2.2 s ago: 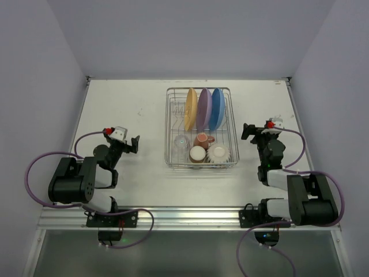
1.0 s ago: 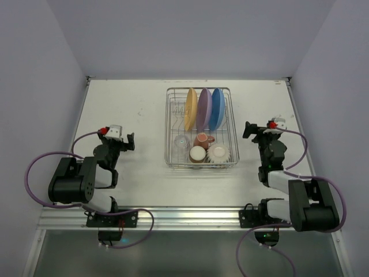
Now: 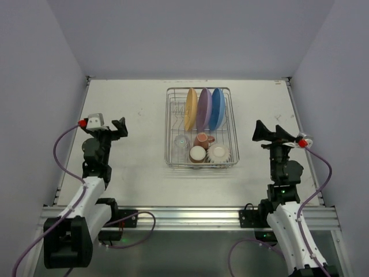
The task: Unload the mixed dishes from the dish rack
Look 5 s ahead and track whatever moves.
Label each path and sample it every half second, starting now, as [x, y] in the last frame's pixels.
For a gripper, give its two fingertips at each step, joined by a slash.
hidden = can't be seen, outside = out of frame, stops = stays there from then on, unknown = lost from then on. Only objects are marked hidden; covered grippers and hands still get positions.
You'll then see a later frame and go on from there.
yellow plate: [191, 109] [191, 109] [191, 109] [191, 109] [191, 109] [191, 109] [191, 109] [191, 108] [191, 108] [190, 102] [177, 95]
robot's left gripper: [103, 121]/[123, 118] [102, 122]/[119, 115] [119, 118]/[134, 116] [142, 113]/[156, 114] [160, 108]/[174, 109] [179, 114]/[192, 115] [190, 107]/[197, 108] [193, 107]/[196, 107] [194, 107]/[195, 107] [194, 101]/[194, 101] [187, 91]/[187, 91]
robot's right gripper: [259, 120]/[276, 124] [265, 122]/[278, 132] [257, 137]/[271, 143] [244, 145]/[259, 150] [242, 146]/[256, 151] [240, 147]/[254, 151] [239, 146]/[253, 150] stops

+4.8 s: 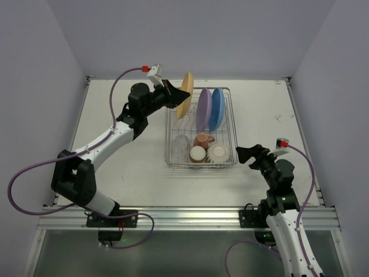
yellow plate: [185, 96] [157, 92] [131, 109] [122, 122] [122, 122] [122, 120] [122, 118] [122, 120] stops
robot's left gripper: [189, 94]/[190, 94] [167, 88]/[167, 88] [140, 98]/[140, 98] [135, 109]/[135, 109] [135, 105]/[135, 105] [137, 101]/[137, 101] [138, 107]/[138, 107] [138, 111]/[138, 111] [137, 112]/[140, 111] [140, 109]/[147, 107] [158, 97]/[170, 99]

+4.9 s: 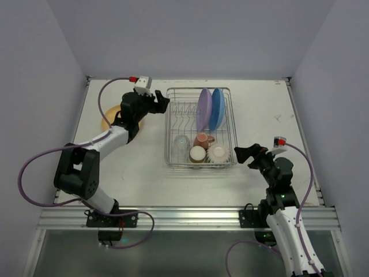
purple plate: [204, 110] [204, 110] [204, 110] [204, 110] [204, 110] [204, 110] [205, 108] [206, 104] [206, 93] [186, 82] [137, 85]
robot's left gripper: [156, 97]/[169, 99] [182, 102]/[188, 110] [199, 108]/[203, 116] [203, 110]/[208, 117] [209, 115]/[211, 118] [209, 116]/[211, 119] [210, 118]/[211, 118] [210, 118]/[210, 118] [208, 107]/[208, 107] [194, 93]/[194, 93] [158, 89]/[158, 89]

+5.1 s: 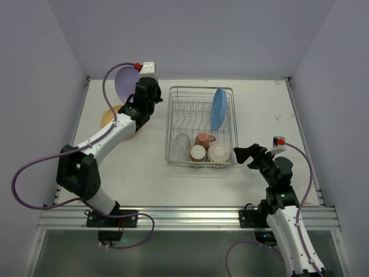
purple plate: [129, 85] [120, 97] [121, 103] [121, 109] [121, 114] [122, 118] stops
robot's left gripper: [154, 89]/[154, 89] [144, 99]/[144, 99] [142, 104]/[142, 104] [141, 107]/[141, 107] [140, 115]/[140, 115] [138, 116]/[140, 116] [136, 117]/[143, 117] [139, 106]/[153, 106] [165, 96]/[178, 98] [204, 107]/[211, 113] [215, 115]/[221, 120]

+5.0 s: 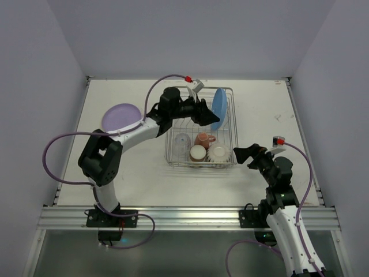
blue plate: [219, 109] [219, 109] [219, 109] [219, 109] [219, 109] [219, 108] [217, 96] [193, 93] [159, 94] [137, 96] [125, 101]
robot's left gripper: [214, 114]/[220, 119] [218, 118]/[226, 123] [220, 112]/[228, 117] [223, 110]/[227, 113] [225, 113]/[227, 114] [225, 115]/[225, 115] [223, 103]/[223, 103] [206, 93]/[206, 93] [172, 99]/[172, 99] [153, 99]/[153, 99] [146, 102]/[146, 102]

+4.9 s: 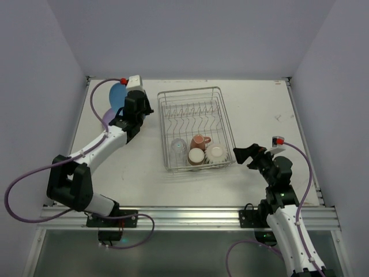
blue plate: [125, 100] [120, 107] [118, 111] [119, 114] [120, 117] stops
robot's left gripper: [146, 102]/[146, 102] [141, 109]/[141, 109] [138, 113]/[138, 113] [135, 114]/[136, 114] [133, 115]/[138, 114] [137, 114]/[144, 112] [138, 114]/[149, 112] [143, 121]/[154, 120] [151, 128]/[163, 127] [152, 133]/[163, 132] [157, 136]/[164, 136]
robot's right gripper: [234, 149]/[248, 152] [234, 149]/[248, 152] [234, 149]/[248, 152] [234, 149]/[248, 152] [234, 149]/[248, 152] [234, 149]/[247, 152] [234, 149]/[247, 150] [235, 149]/[243, 150] [230, 145]/[239, 146] [232, 145]/[239, 146] [230, 143]/[234, 144]

